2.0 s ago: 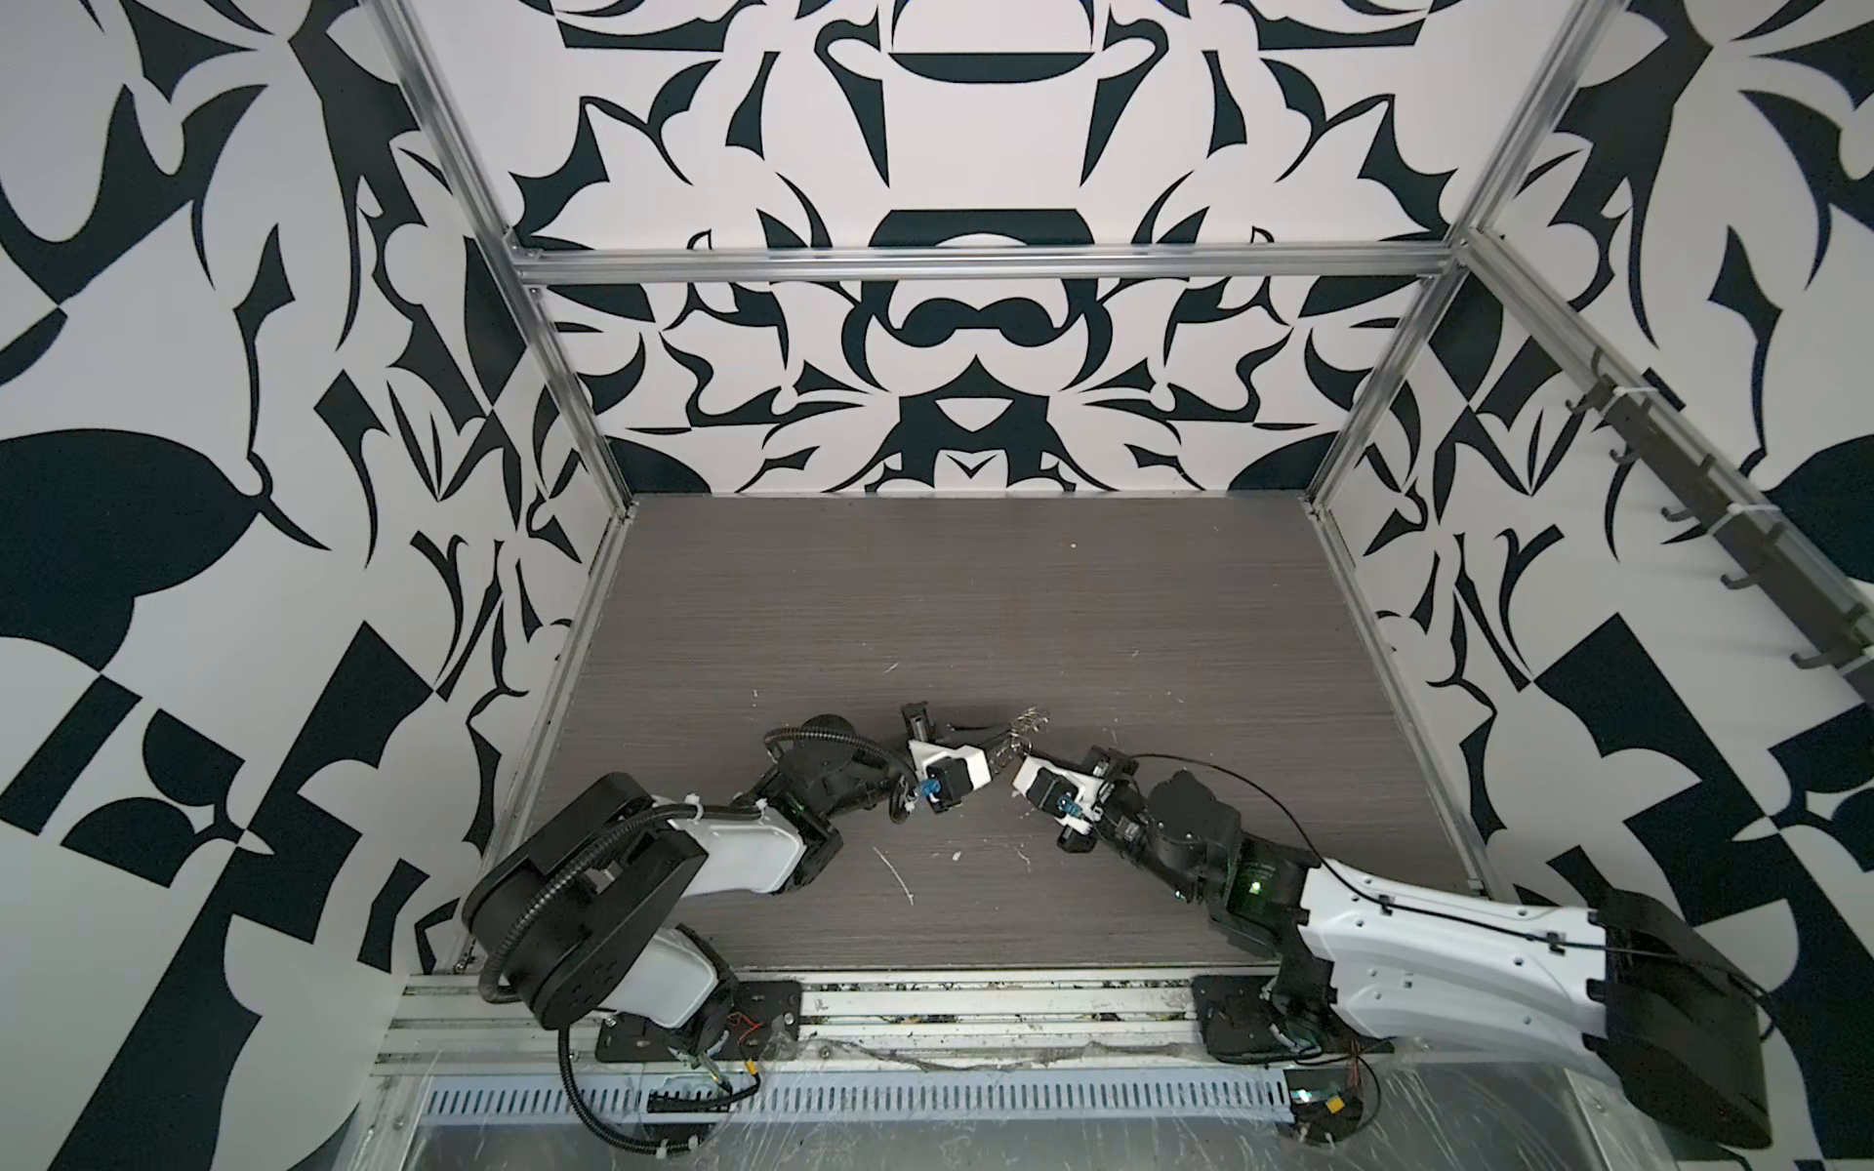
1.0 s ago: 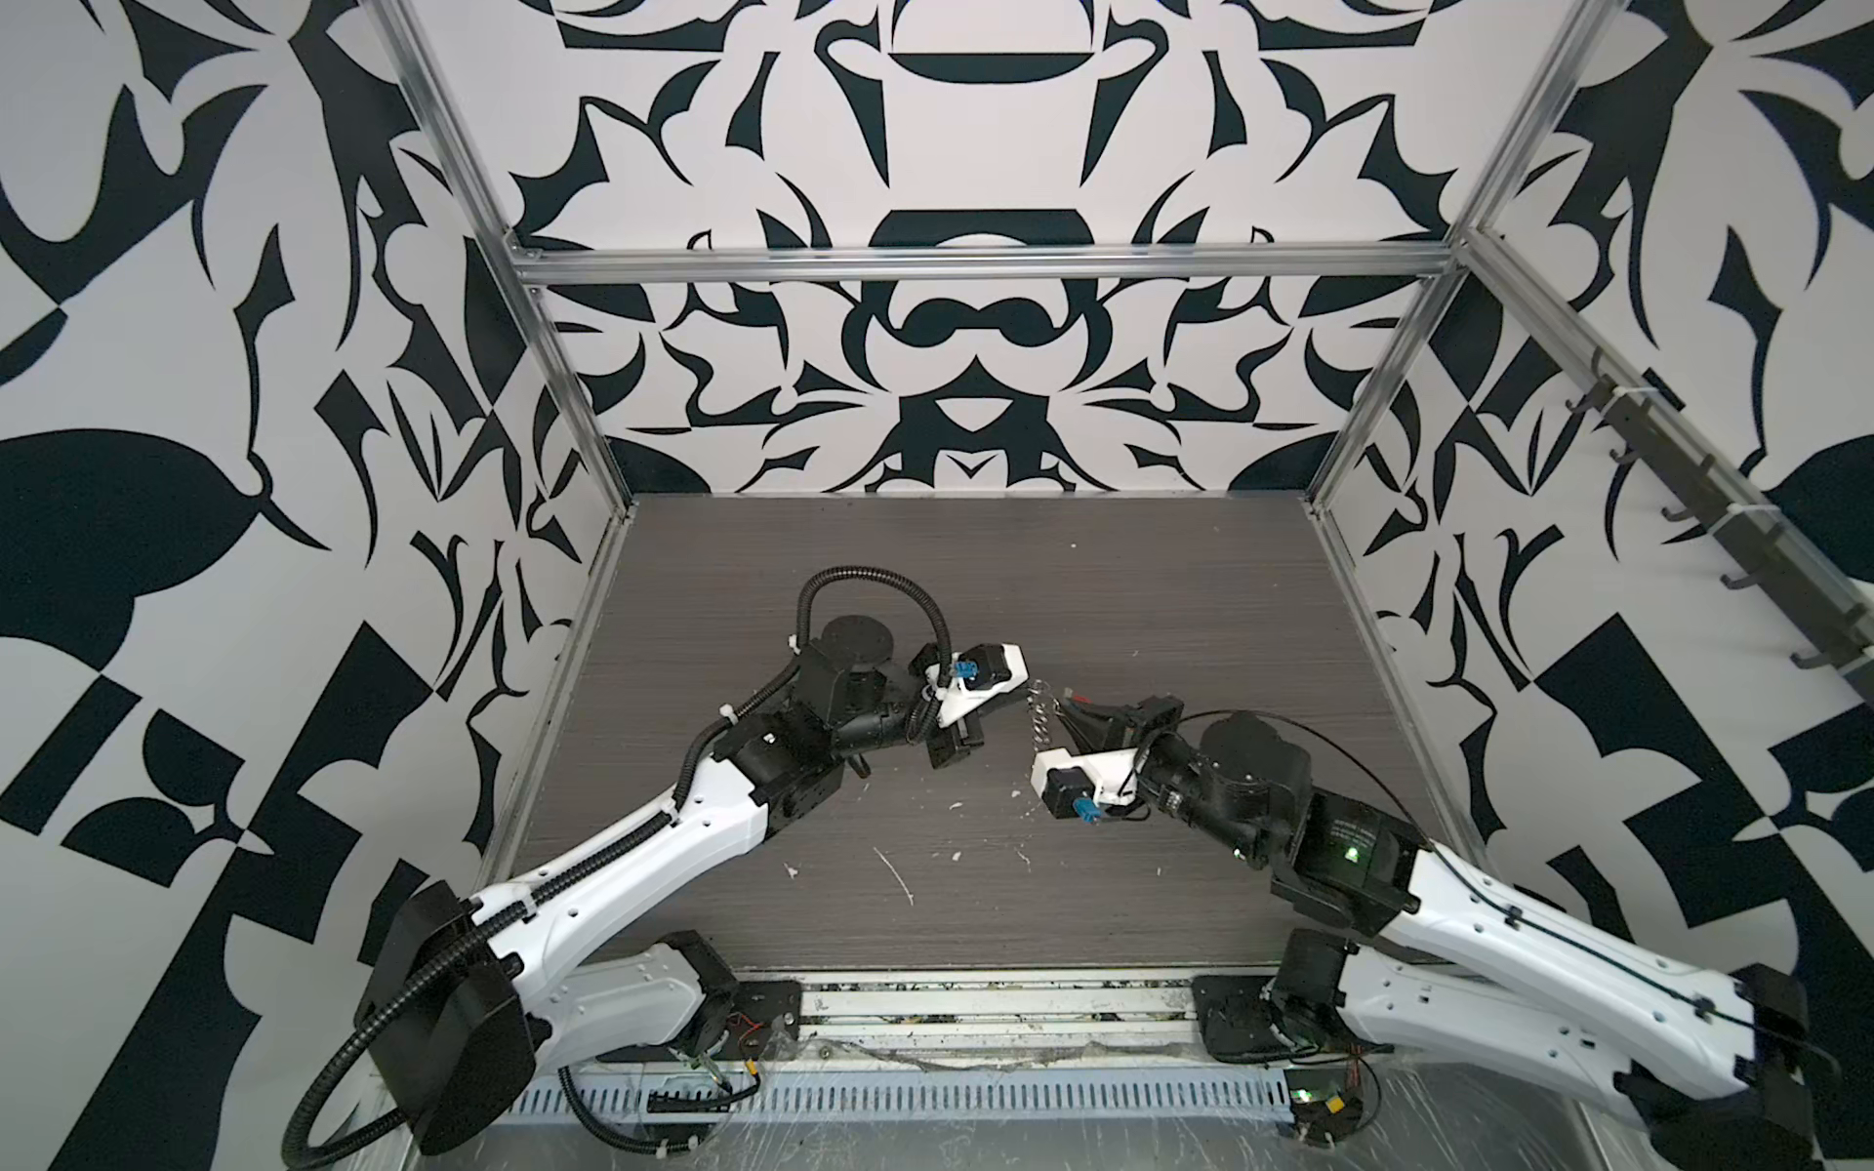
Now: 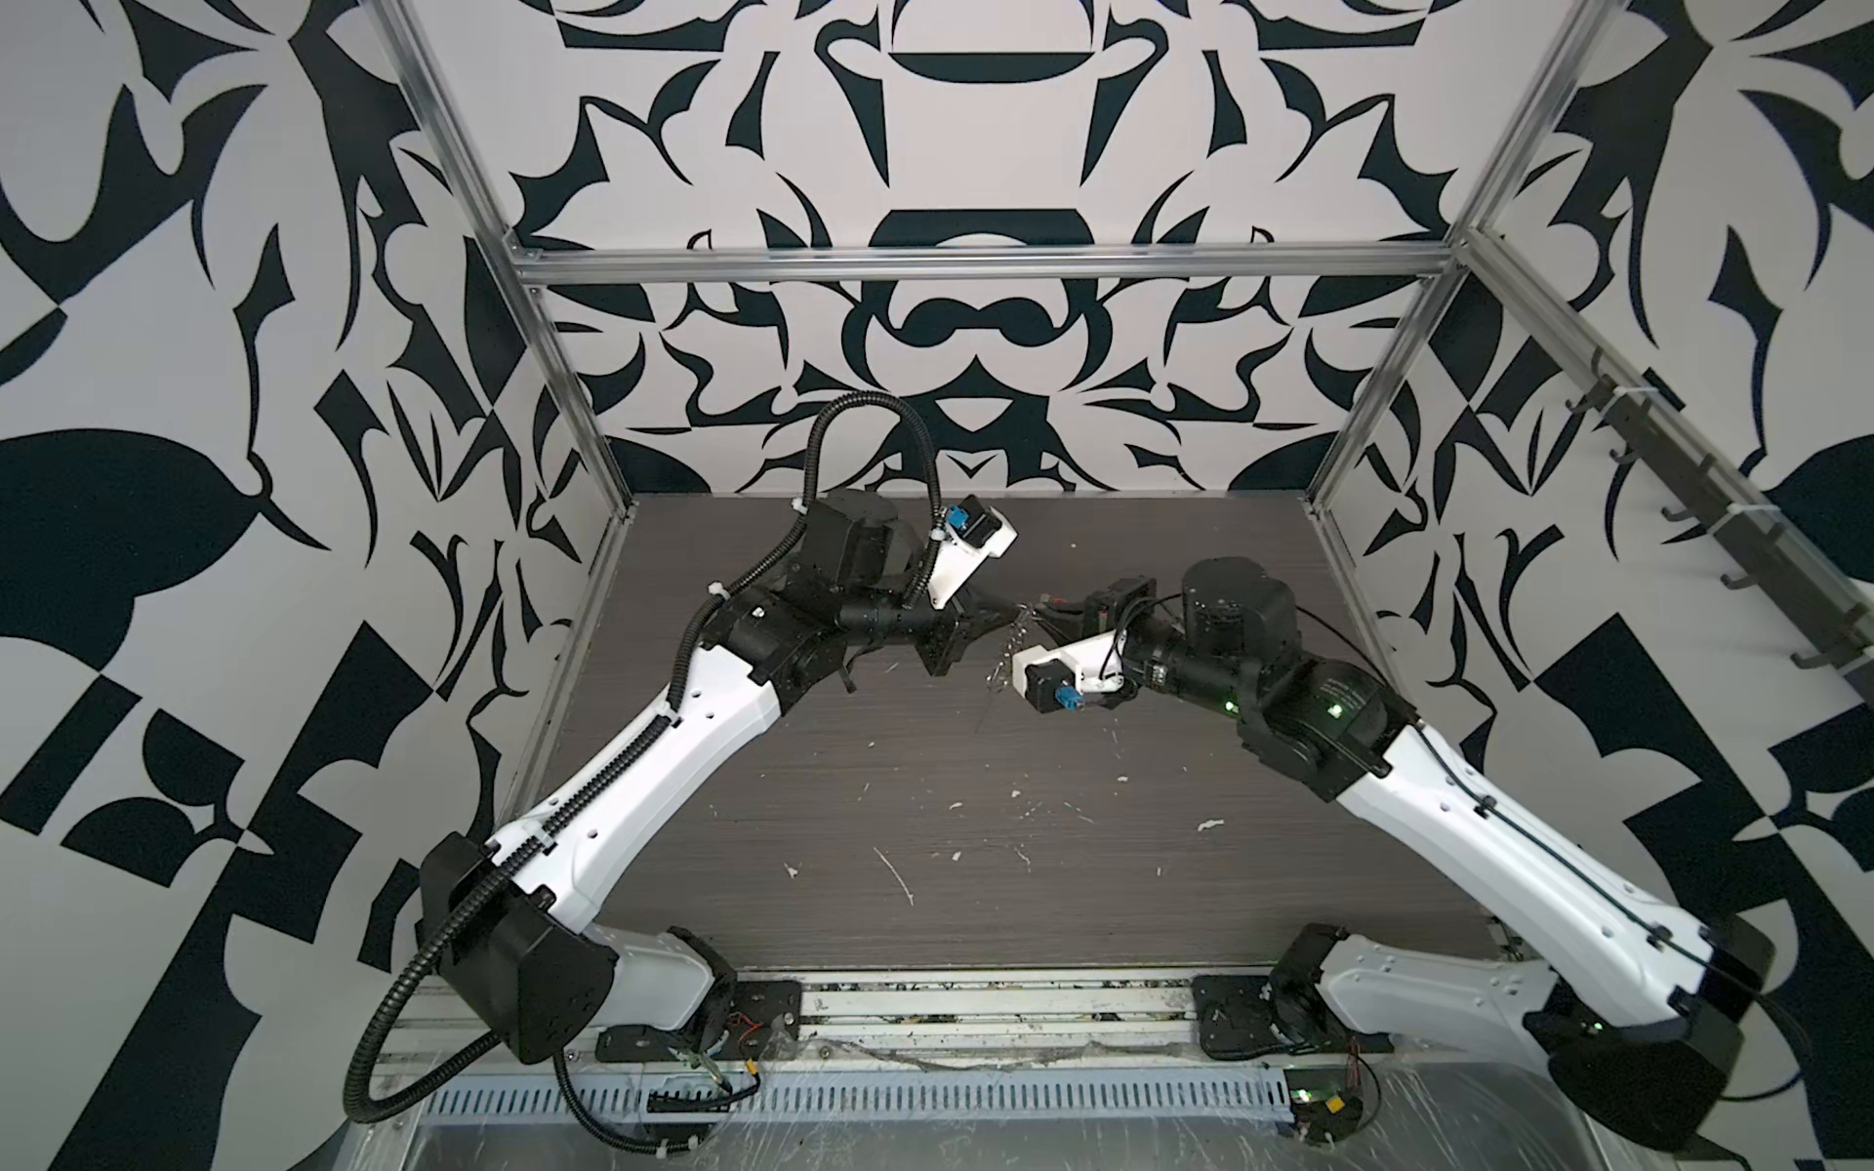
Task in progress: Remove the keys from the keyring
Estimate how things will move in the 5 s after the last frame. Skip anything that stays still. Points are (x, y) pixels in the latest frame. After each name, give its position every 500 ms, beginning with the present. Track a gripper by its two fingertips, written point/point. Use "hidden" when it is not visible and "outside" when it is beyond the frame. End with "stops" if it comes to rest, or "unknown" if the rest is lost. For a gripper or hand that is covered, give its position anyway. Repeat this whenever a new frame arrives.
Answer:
metal keyring plate with small rings: (1004, 650) (1009, 652) (1014, 650) (1014, 635) (1012, 622) (1024, 620) (1041, 622) (1033, 615) (1023, 615) (1027, 625) (1027, 640)
red-headed key: (1043, 609) (1034, 598) (1026, 587) (1018, 575) (1013, 560) (1016, 551) (1029, 557) (1025, 552) (1024, 551) (1030, 567) (1029, 587)
left gripper: (1019, 606)/(1019, 615) (1016, 599)/(1016, 608) (1012, 592)/(1012, 601) (1007, 582)/(1007, 591) (1002, 571)/(1002, 580) (1008, 564)/(1008, 573) (1023, 570)/(1023, 578) (1019, 562)/(1019, 571) (1017, 558)/(1017, 567) (1019, 573)/(1019, 582) (1017, 593)/(1017, 602)
right gripper: (1040, 609)/(1037, 618) (1031, 596)/(1030, 605) (1023, 584)/(1023, 592) (1015, 570)/(1015, 578) (1010, 554)/(1010, 563) (1013, 546)/(1013, 555) (1026, 556)/(1024, 564) (1022, 554)/(1019, 563) (1039, 526)/(1025, 559) (1080, 522)/(1058, 570) (1094, 554)/(1068, 596)

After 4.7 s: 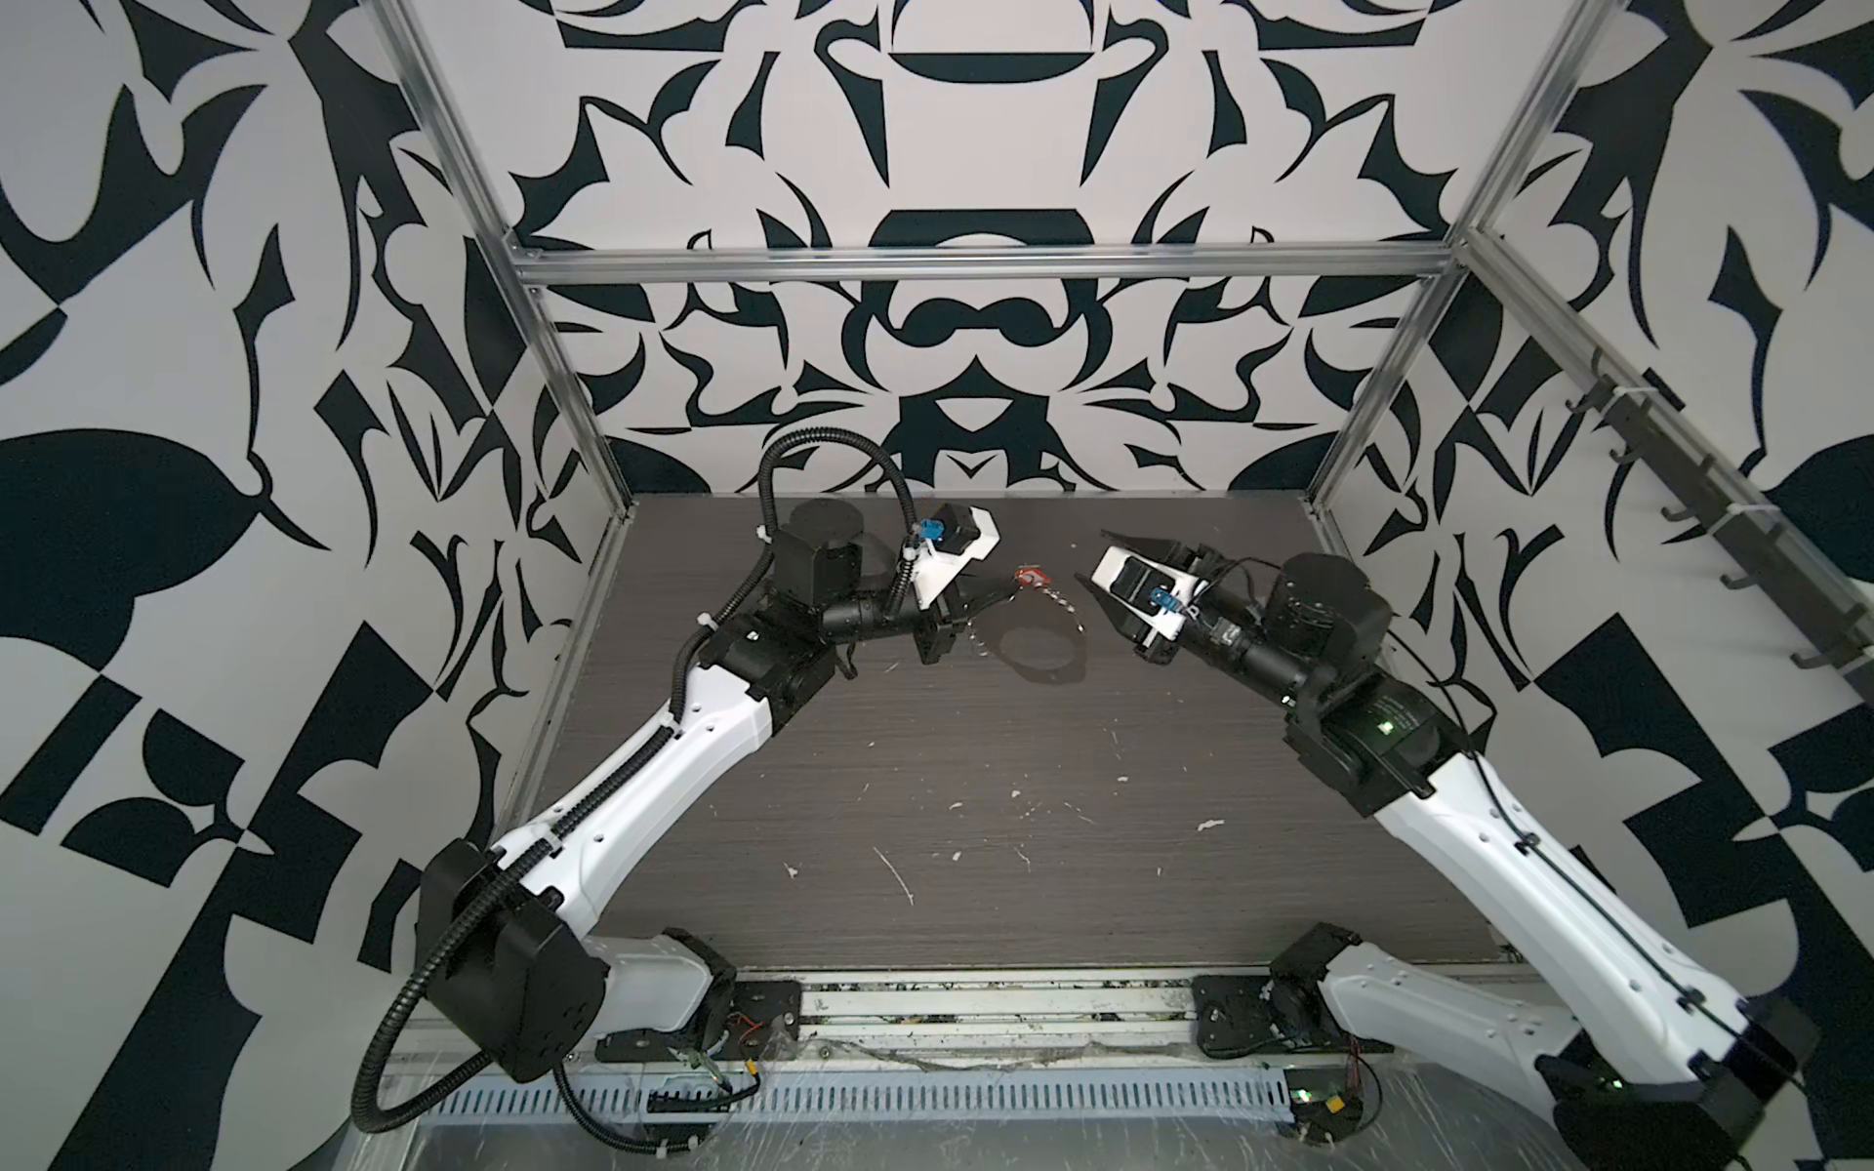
metal keyring plate with small rings: (1031, 629) (1025, 647) (1017, 671) (1008, 673) (1004, 682) (1001, 688) (1013, 673) (977, 747) (949, 804) (953, 803) (970, 808)
red-headed key: (1031, 577) (1028, 594) (1028, 623) (1028, 636) (1019, 641) (1016, 647) (1010, 635) (994, 715) (980, 779) stops
left gripper: (1019, 583)/(1019, 591) (1016, 600)/(1016, 609) (1006, 626)/(1006, 635) (997, 637)/(997, 646) (993, 647)/(993, 656) (990, 653)/(990, 662) (998, 632)/(998, 641) (982, 706)/(982, 714) (970, 763)/(970, 772) stops
right gripper: (1098, 530)/(1075, 577) (1092, 571)/(1063, 609) (1084, 589)/(1049, 631) (1089, 604)/(1051, 653) (1092, 603)/(1054, 650) (1072, 600)/(1037, 650) (1119, 588)/(1078, 641) (1063, 665)/(1040, 700) (1015, 730)/(1005, 752) (998, 745)/(984, 775) (994, 753)/(984, 785)

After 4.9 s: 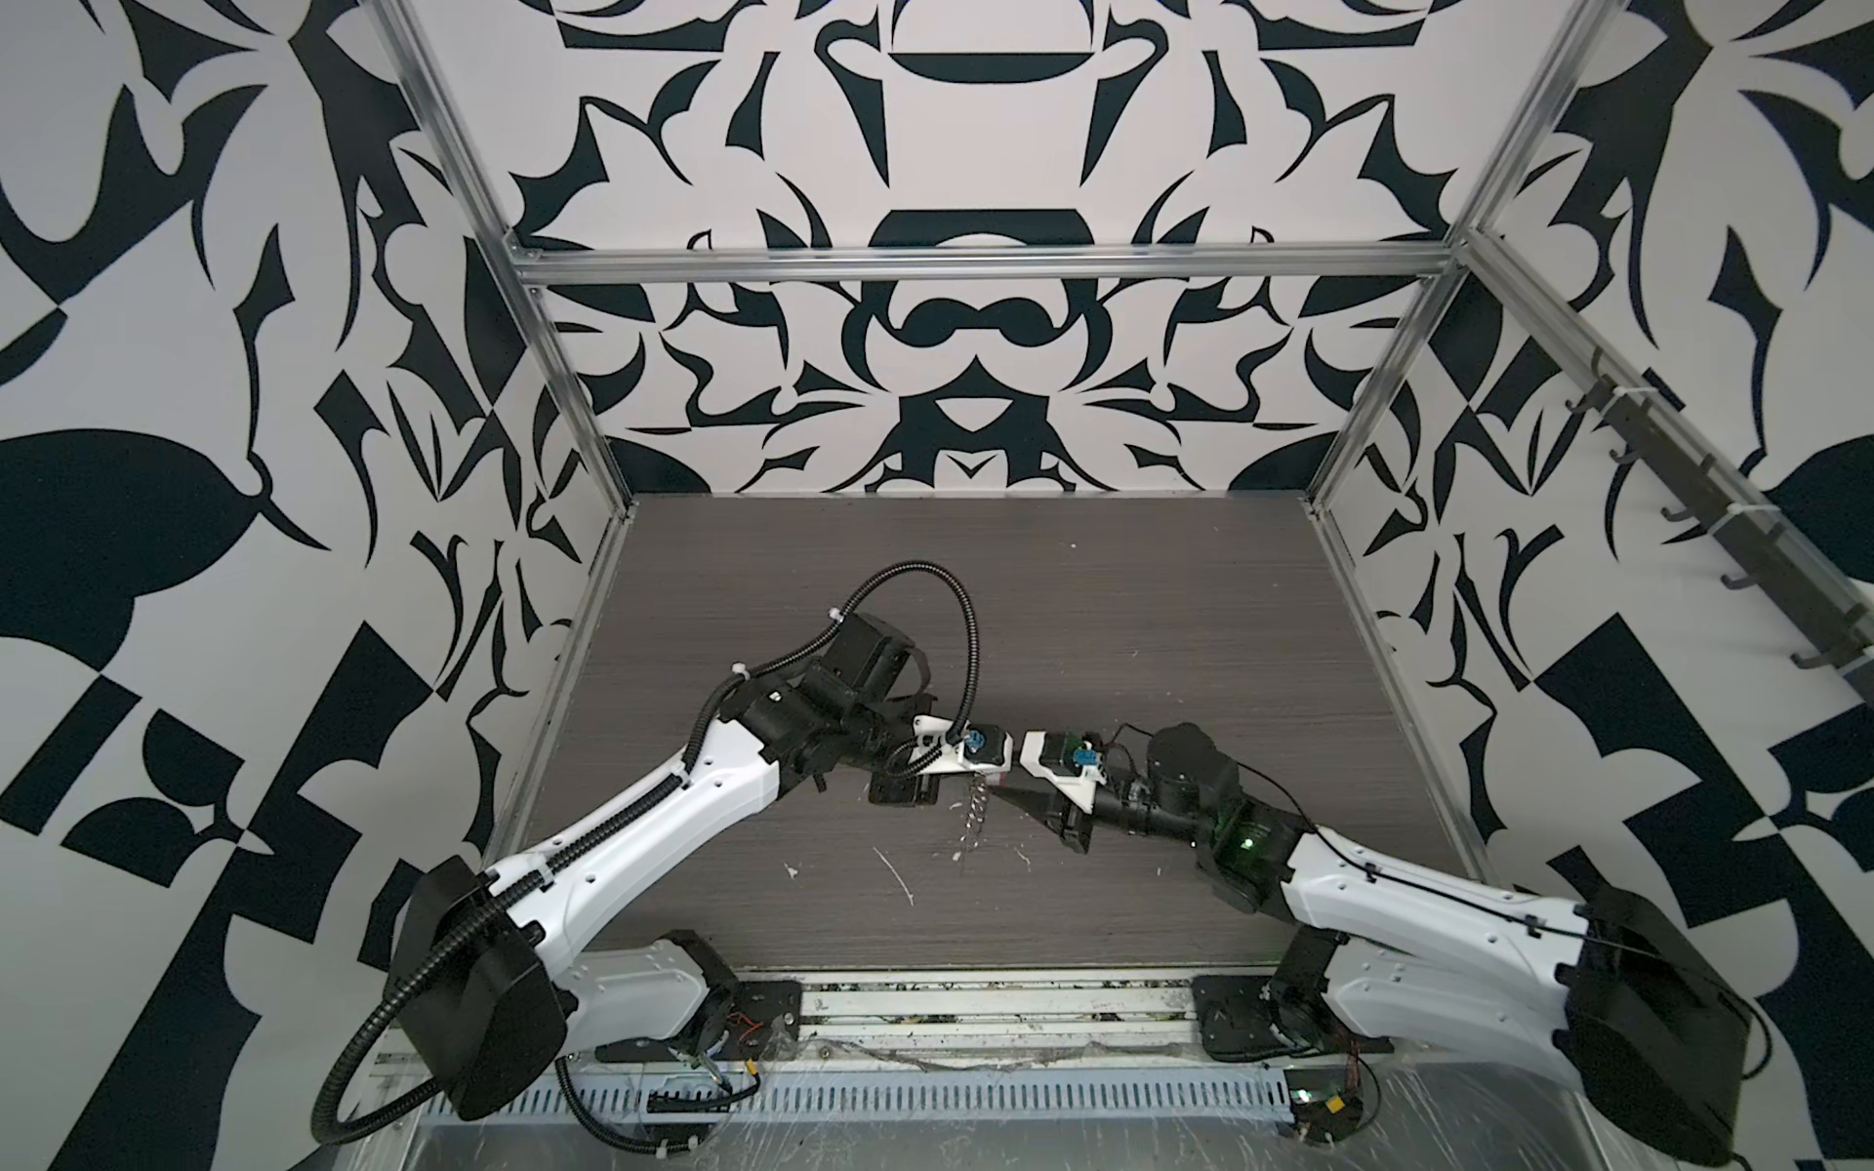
right gripper: (995, 752)/(984, 785) (989, 757)/(984, 789) (988, 756)/(986, 785) (990, 753)/(989, 777) (992, 750)/(992, 769) (1001, 741)/(999, 760) (1012, 730)/(1006, 752) (1010, 724)/(1002, 745) (994, 728)/(990, 746) stops

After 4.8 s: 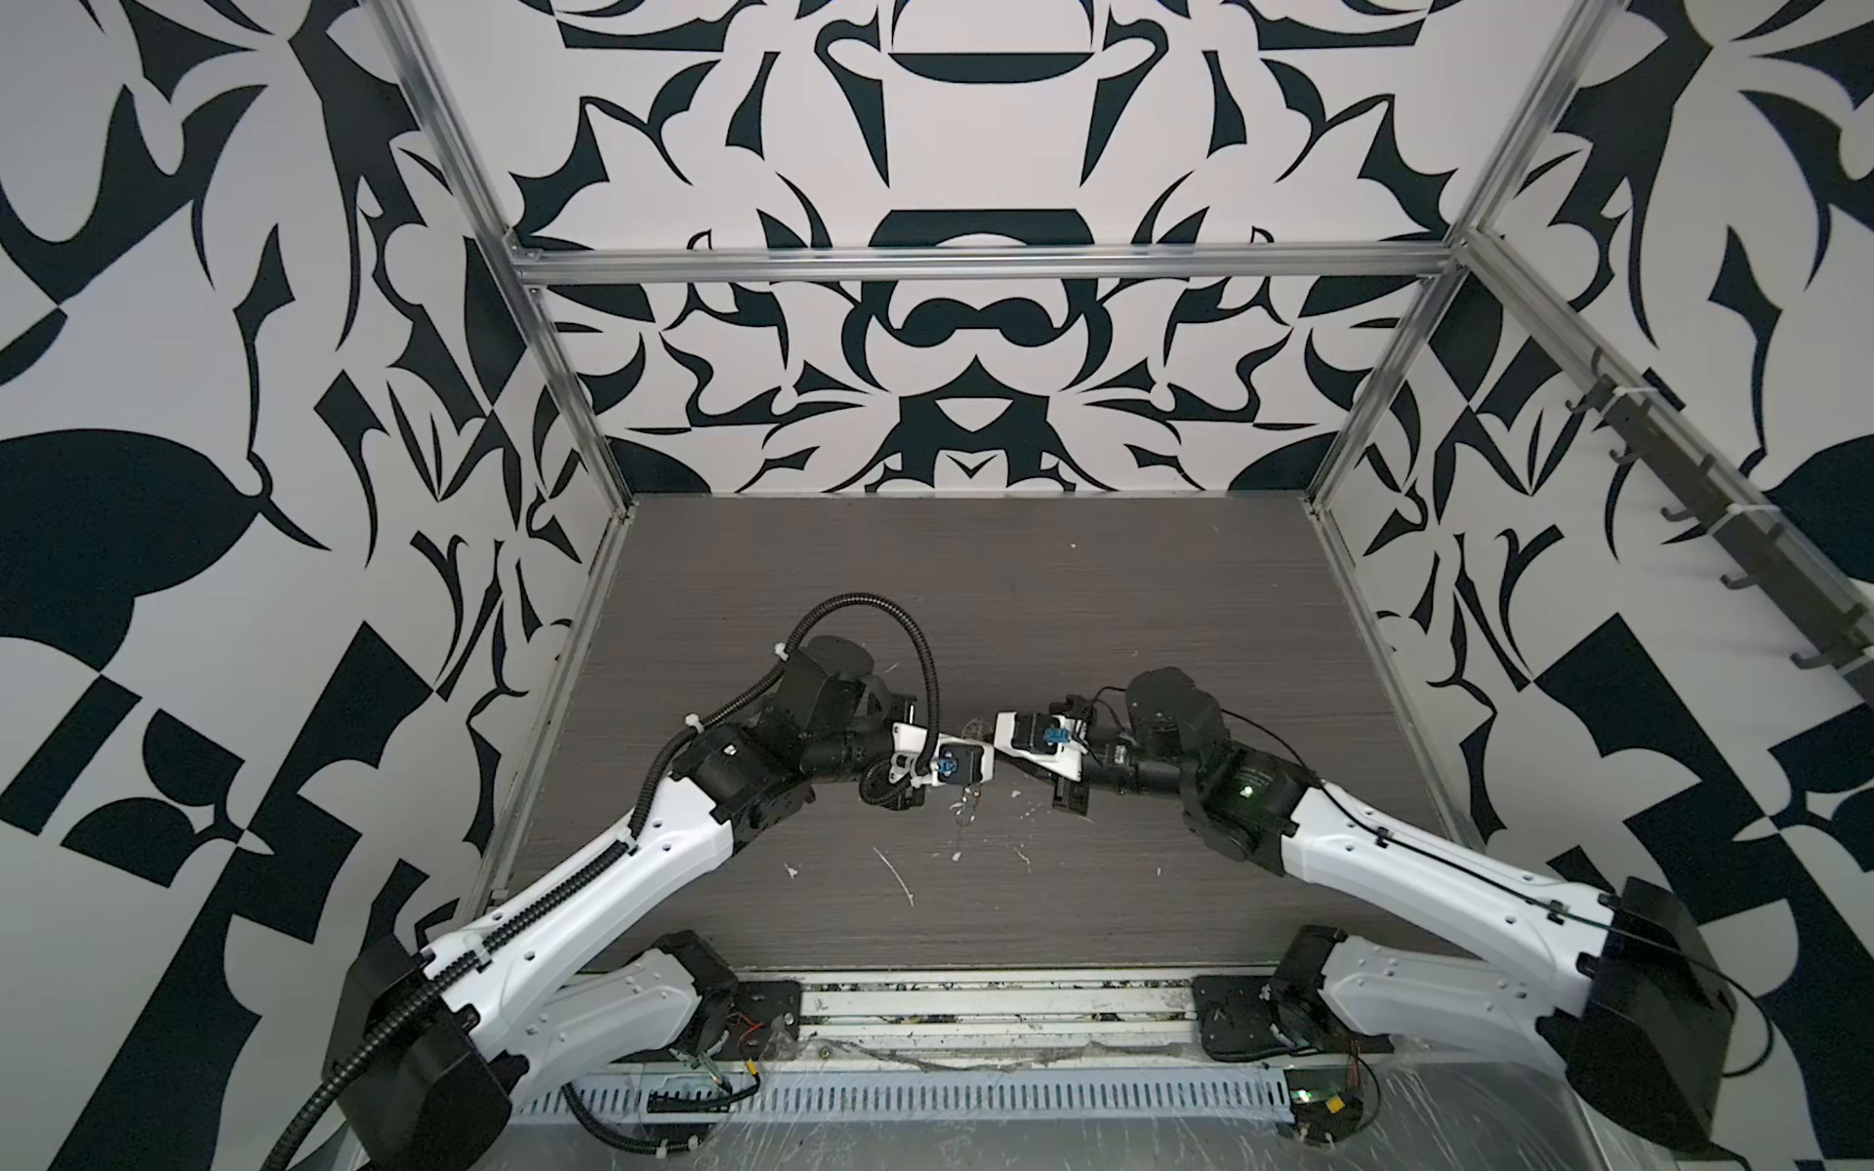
left gripper: (972, 741)/(972, 749) (972, 741)/(972, 749) (972, 740)/(972, 749) (969, 738)/(969, 747) (965, 737)/(965, 747) (951, 714)/(951, 739) (953, 693)/(953, 721) (966, 694)/(966, 719) (976, 701)/(976, 722) (987, 703)/(987, 720) (977, 690)/(978, 706)

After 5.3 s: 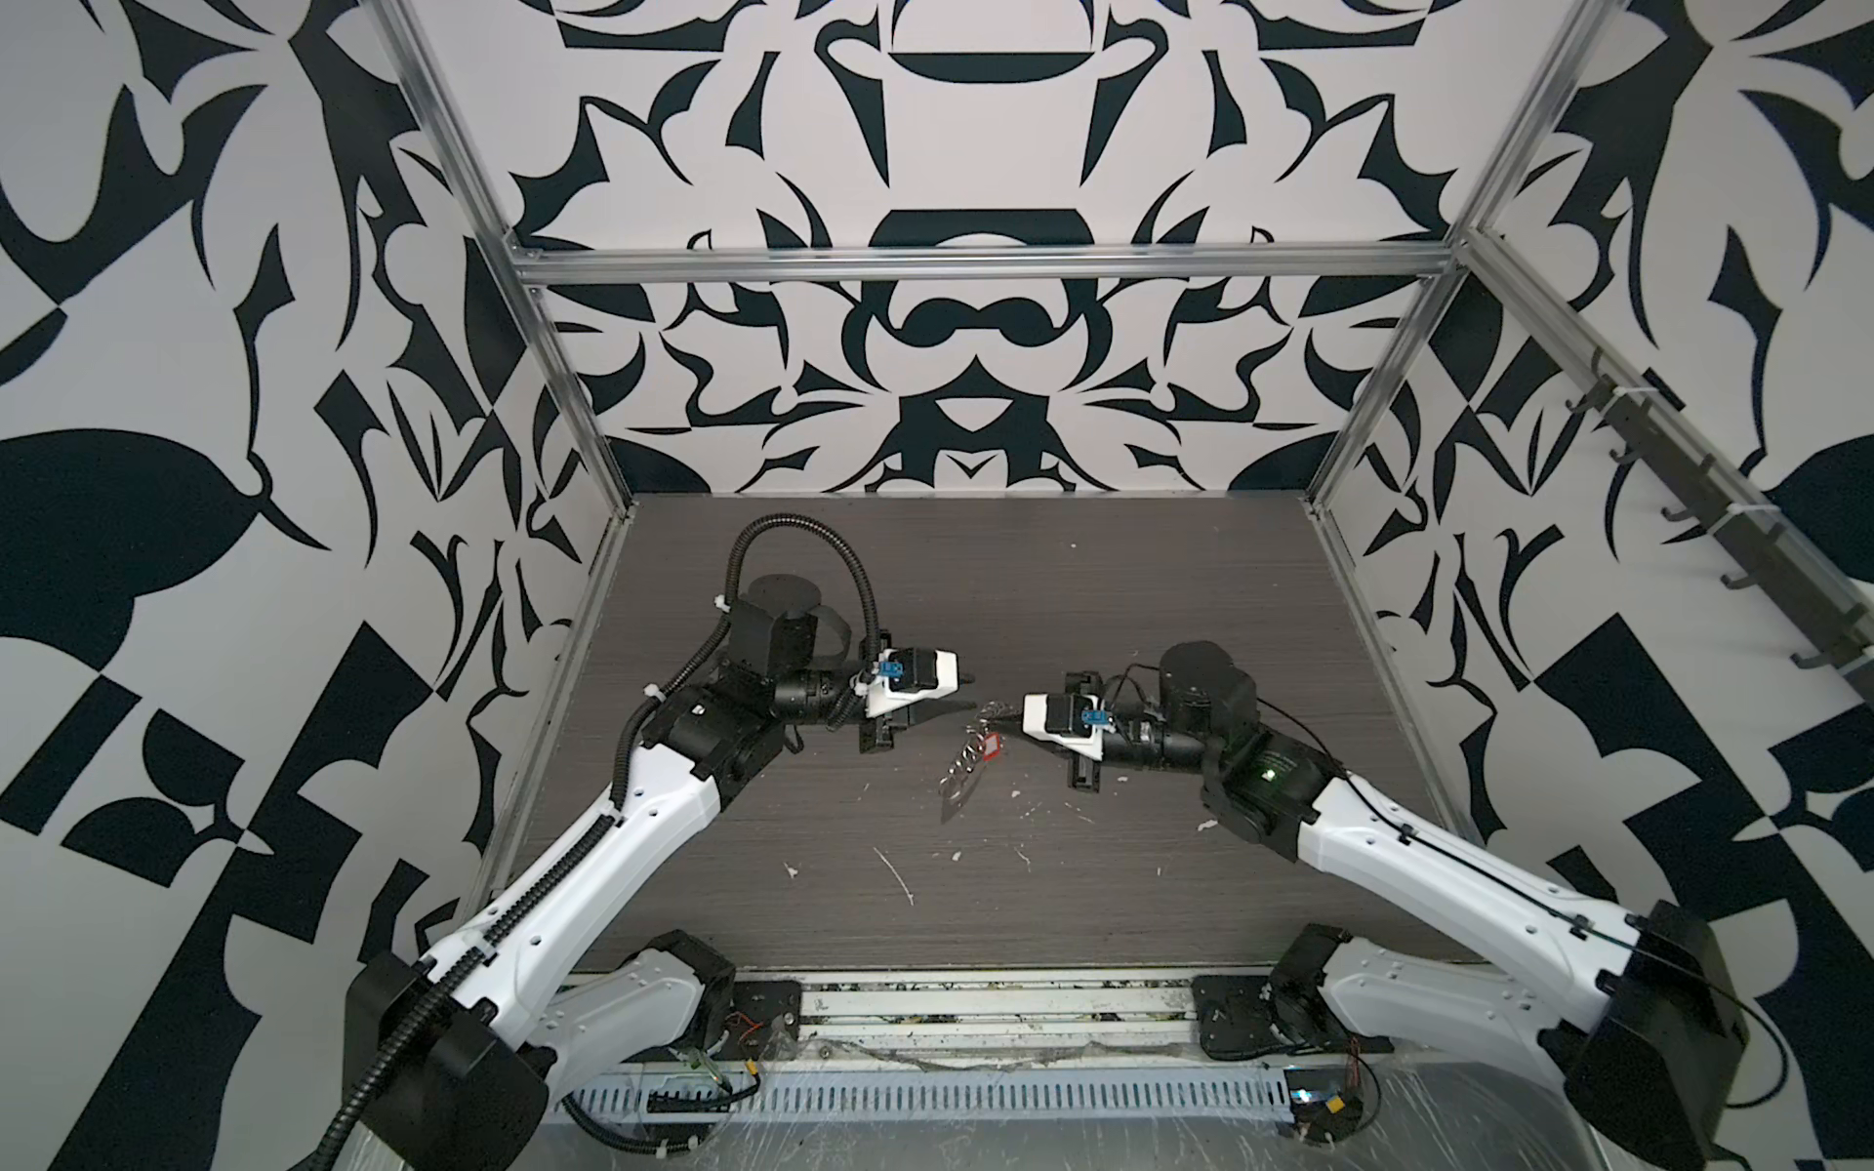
metal keyring plate with small rings: (966, 758) (990, 758) (982, 751) (981, 749) (981, 749) (979, 742) (970, 719) stops
red-headed key: (990, 744) (990, 744) (990, 739) (988, 736) (987, 735) (980, 724) (973, 701) (963, 680) stops
left gripper: (975, 685)/(978, 706) (984, 694)/(984, 714) (986, 701)/(986, 714) (982, 704)/(982, 714) (975, 706)/(975, 714) (970, 702)/(970, 711) (961, 683)/(961, 692) (948, 658)/(948, 667) stops
right gripper: (987, 717)/(987, 726) (987, 714)/(987, 723) (987, 707)/(987, 716) (991, 698)/(988, 716) (995, 688)/(990, 717) (1009, 678)/(999, 716) (1014, 672)/(999, 715) (1001, 666)/(986, 734) (982, 660)/(956, 724) (972, 659)/(949, 713) (974, 662)/(958, 702)

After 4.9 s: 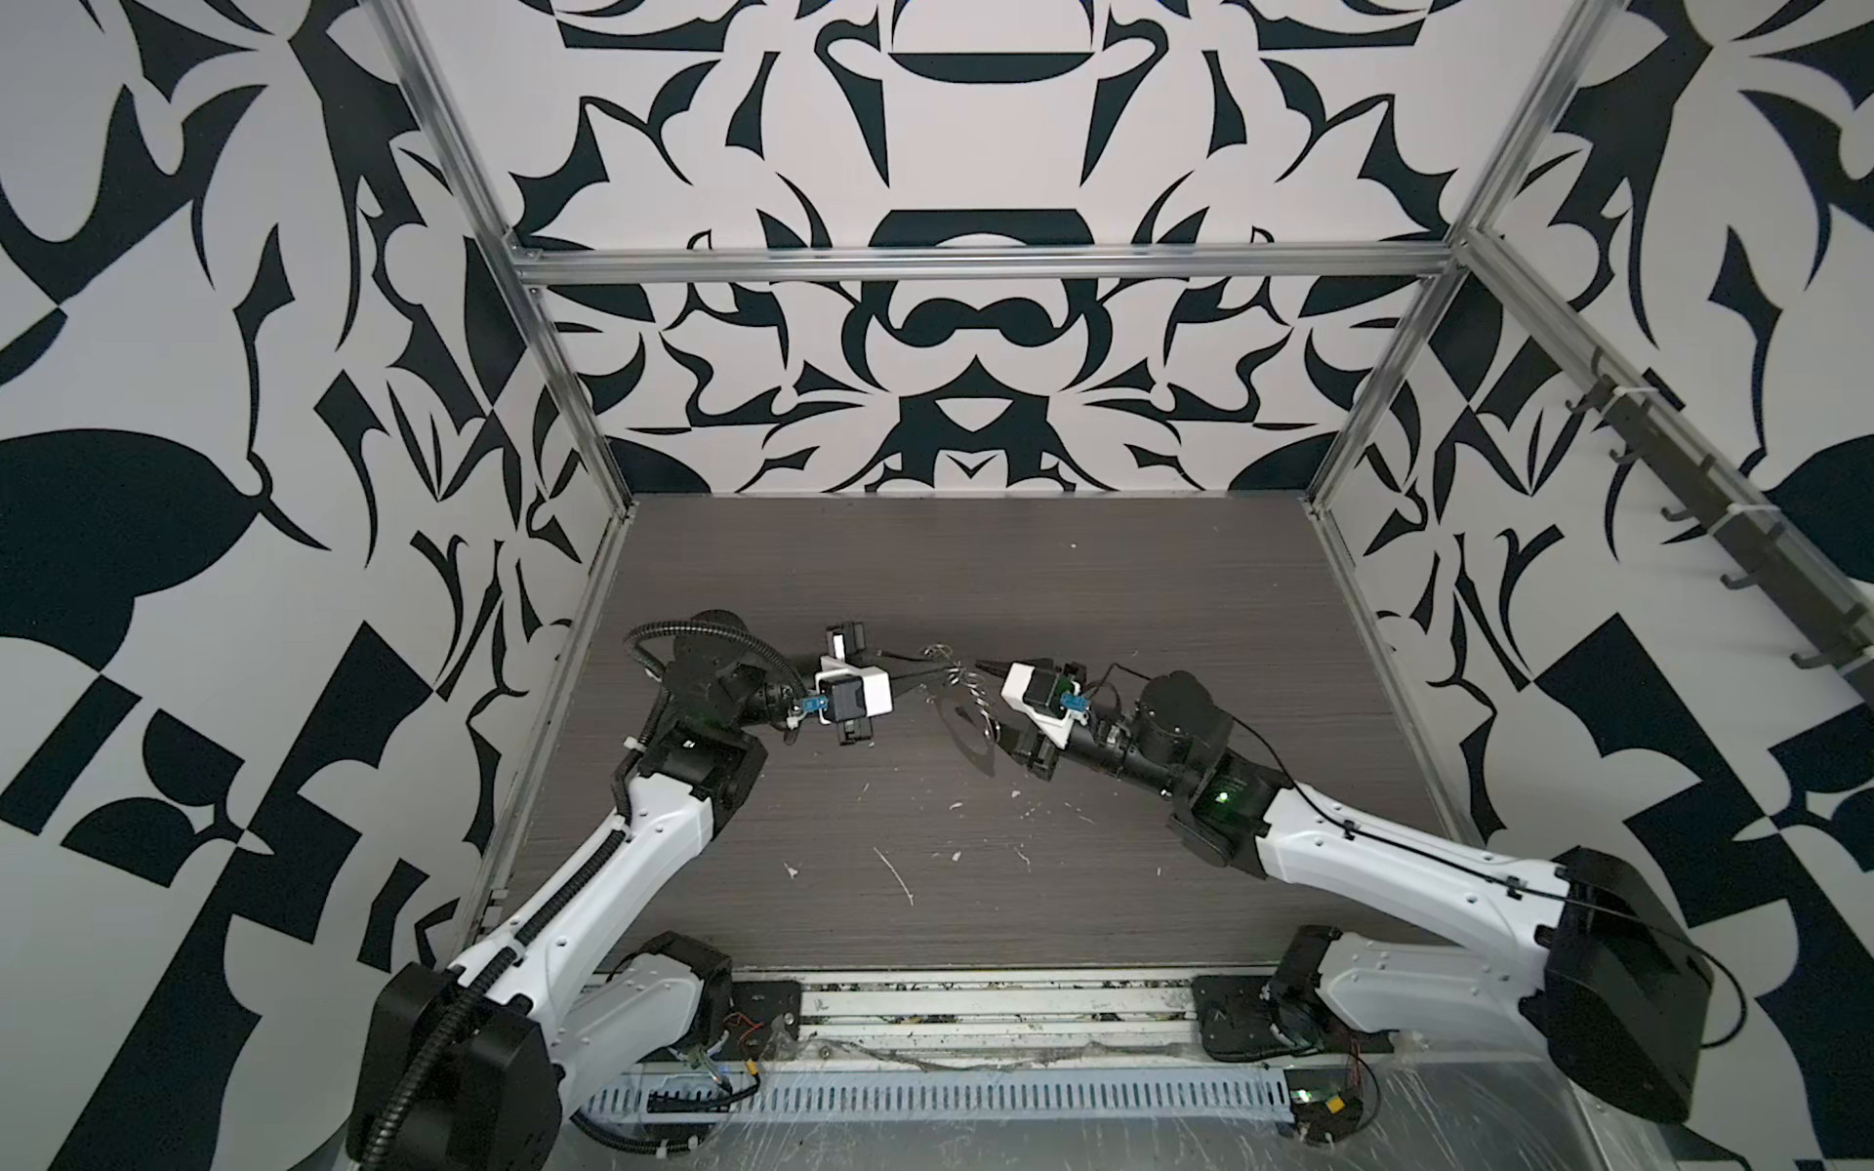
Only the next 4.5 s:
right gripper: (972, 662)/(955, 706) (977, 663)/(968, 689) (975, 654)/(966, 687) (982, 650)/(975, 707) (972, 663)/(960, 714) (966, 669)/(949, 713) (970, 668)/(957, 689) (979, 666)/(972, 678) stops

